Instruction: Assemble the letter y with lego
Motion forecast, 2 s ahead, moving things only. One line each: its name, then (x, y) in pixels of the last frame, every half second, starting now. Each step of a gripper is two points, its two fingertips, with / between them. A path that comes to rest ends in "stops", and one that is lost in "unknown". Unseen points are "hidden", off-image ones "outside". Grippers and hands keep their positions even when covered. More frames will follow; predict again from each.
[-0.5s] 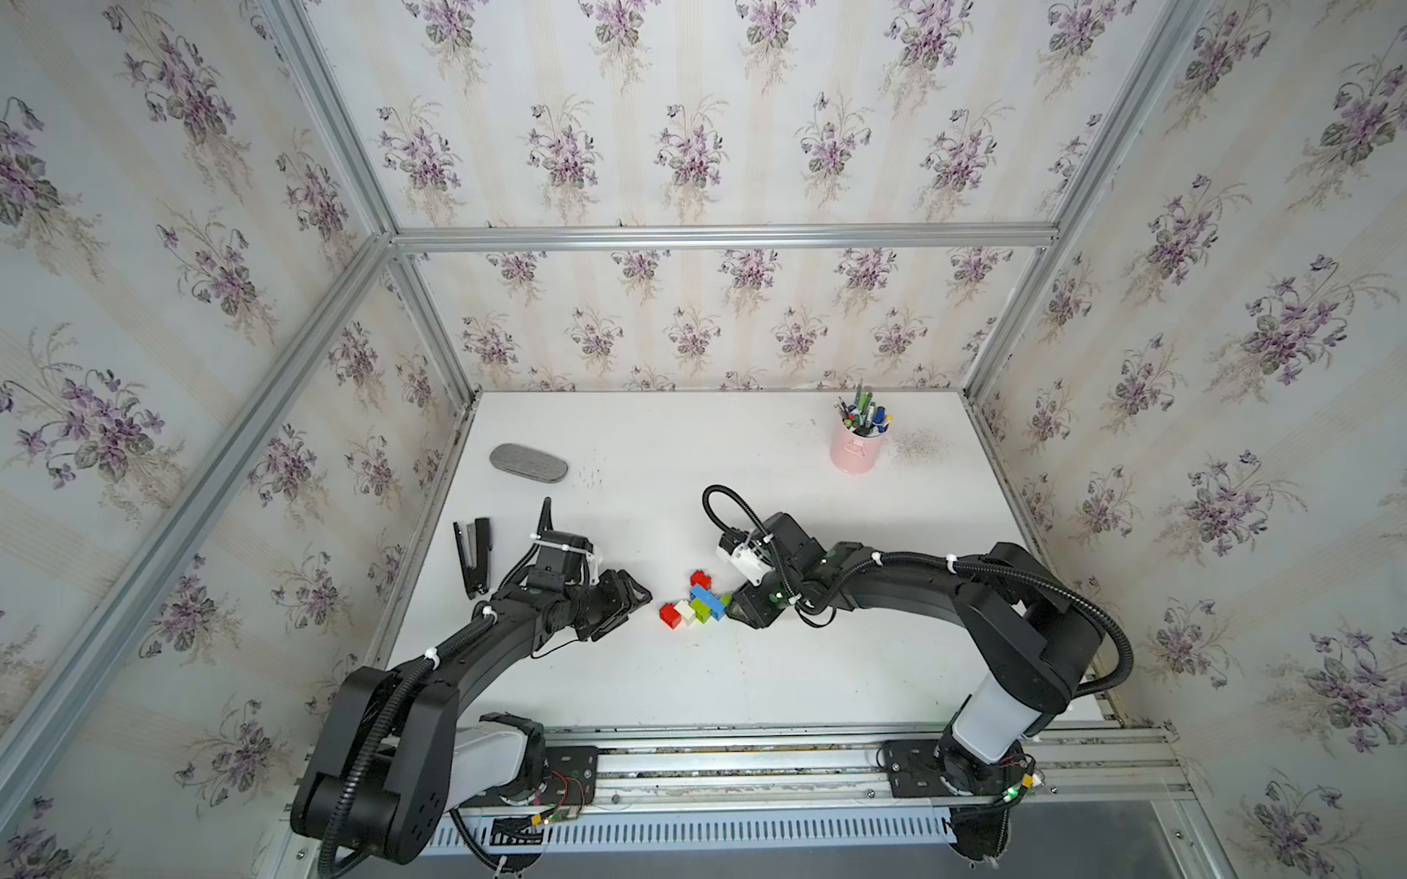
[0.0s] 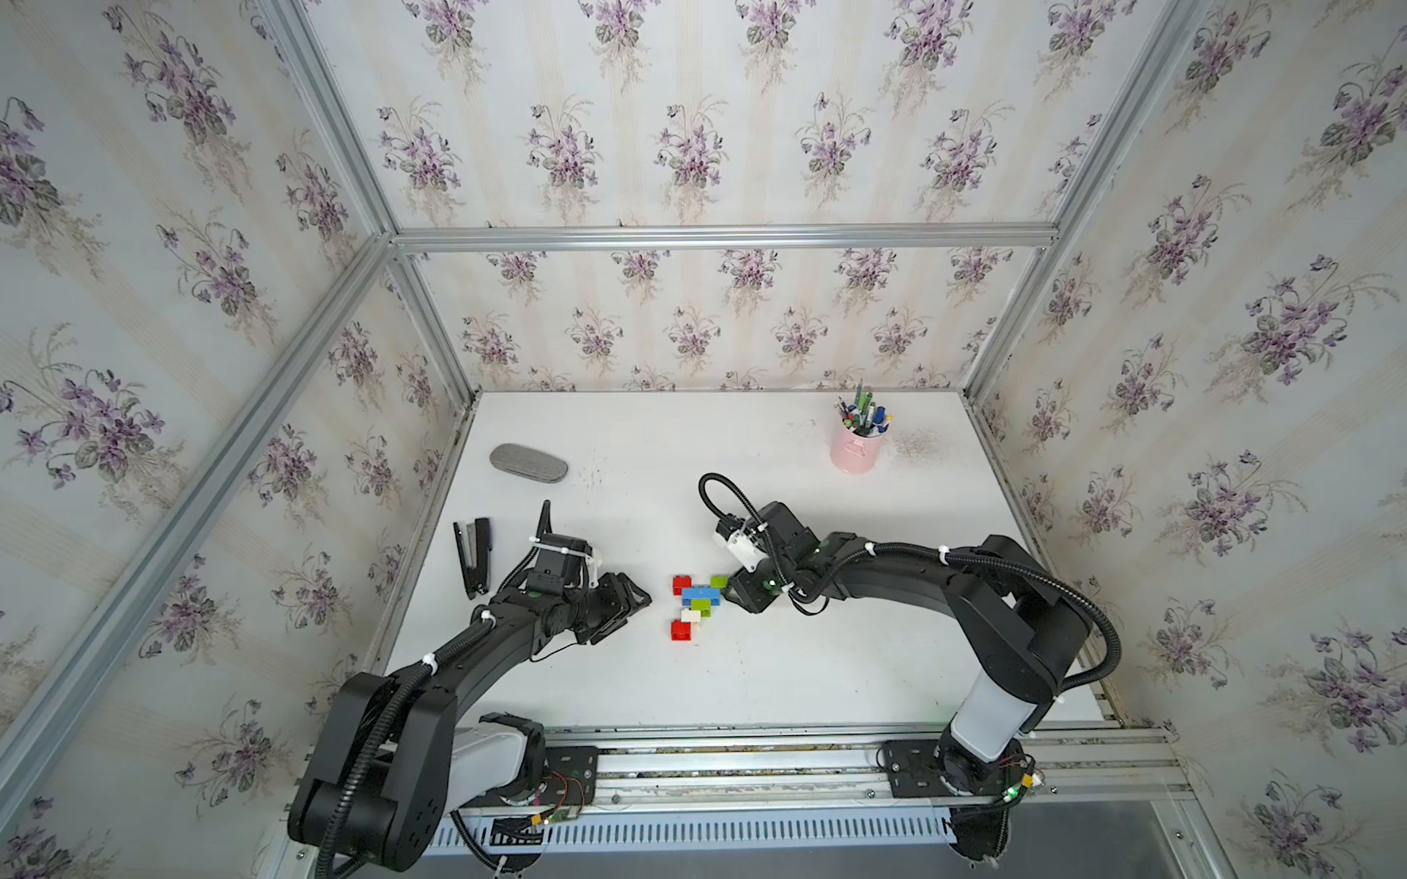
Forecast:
robot's left gripper: (627, 618)/(650, 599) (606, 564)/(648, 540) (529, 508)/(585, 501) (526, 526)/(579, 520) (545, 512)/(597, 512)
robot's right gripper: (725, 596)/(740, 582) (746, 560)/(786, 534) (870, 491)/(927, 494) (892, 511)/(949, 519) (886, 501)/(939, 505)

